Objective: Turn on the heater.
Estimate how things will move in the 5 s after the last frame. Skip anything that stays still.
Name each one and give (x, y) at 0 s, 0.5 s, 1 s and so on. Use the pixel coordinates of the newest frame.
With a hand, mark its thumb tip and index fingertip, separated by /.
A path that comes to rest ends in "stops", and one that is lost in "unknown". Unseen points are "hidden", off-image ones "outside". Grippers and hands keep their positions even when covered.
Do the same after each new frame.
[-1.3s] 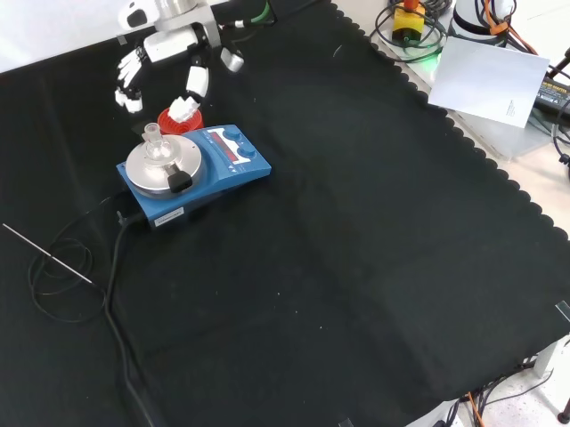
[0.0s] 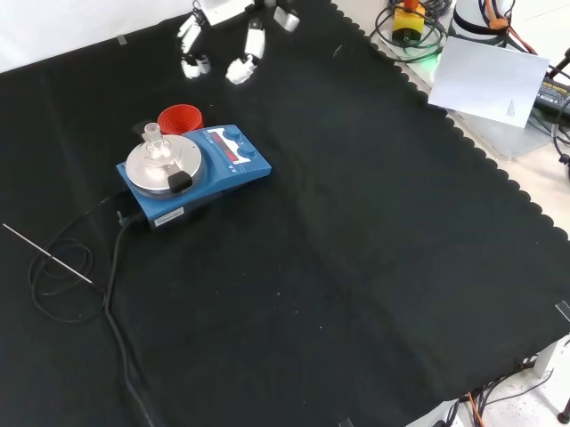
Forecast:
white robot hand: (232, 79)/(192, 75) (257, 85)/(205, 85) (267, 94)/(218, 101) (271, 102)/(228, 118) (278, 110)/(238, 131) (281, 111)/(241, 134) (281, 113)/(242, 138) (281, 115)/(243, 140) (282, 117)/(243, 142) stops

